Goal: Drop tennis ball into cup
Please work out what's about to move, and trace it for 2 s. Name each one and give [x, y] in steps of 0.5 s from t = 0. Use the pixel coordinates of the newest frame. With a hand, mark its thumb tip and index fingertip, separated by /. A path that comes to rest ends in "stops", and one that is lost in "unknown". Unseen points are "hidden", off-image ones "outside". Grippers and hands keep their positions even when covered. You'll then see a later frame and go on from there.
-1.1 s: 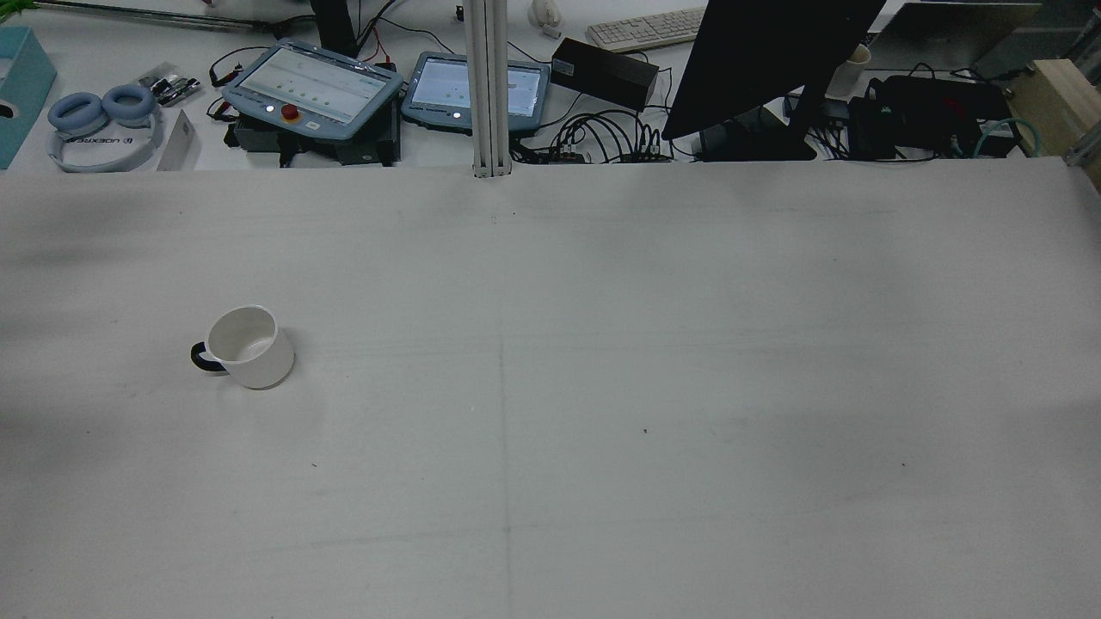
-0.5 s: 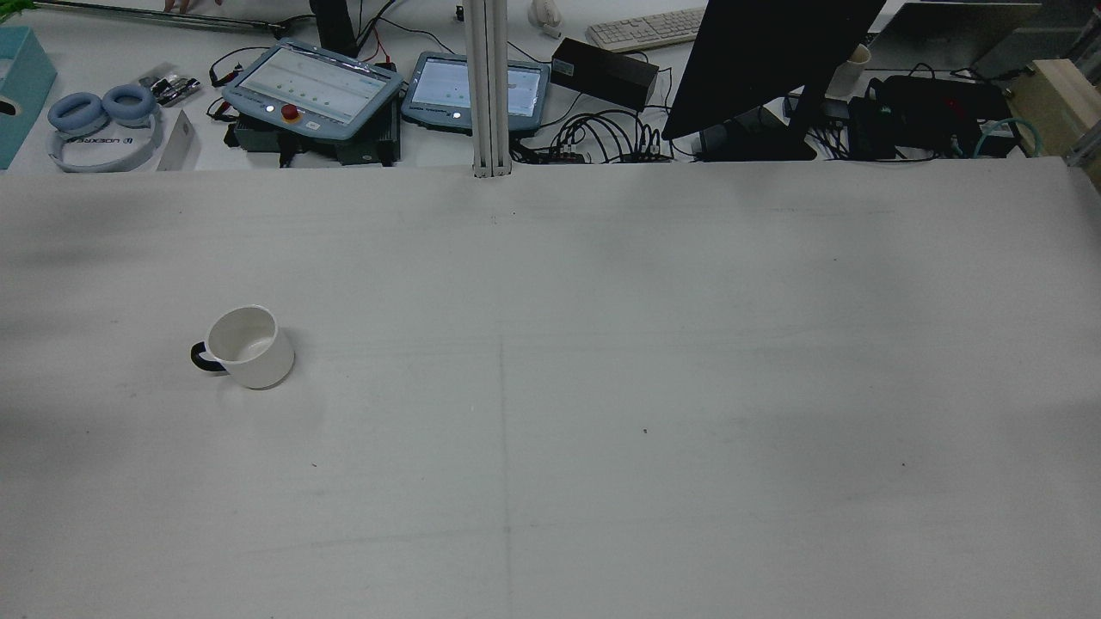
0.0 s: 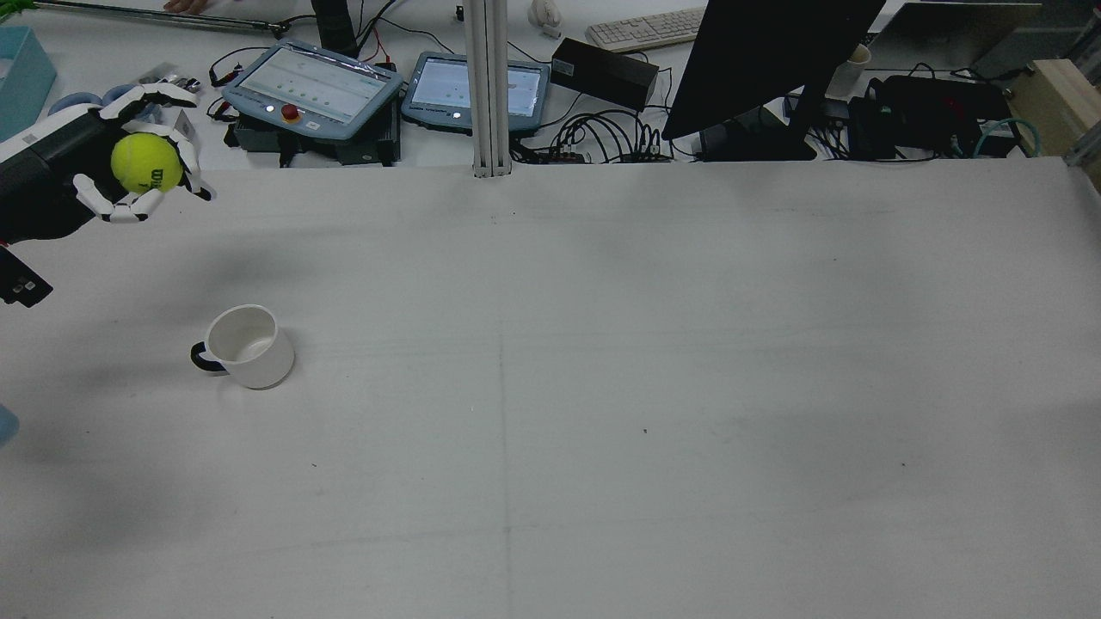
yellow tennis ball: [146, 165] [175, 212] [203, 259] [234, 315] [249, 349]
black and white robot hand: [160, 193]/[196, 101] [187, 236]/[222, 141] [215, 280]/[248, 181] [224, 296]/[256, 198] [126, 199]/[148, 102]

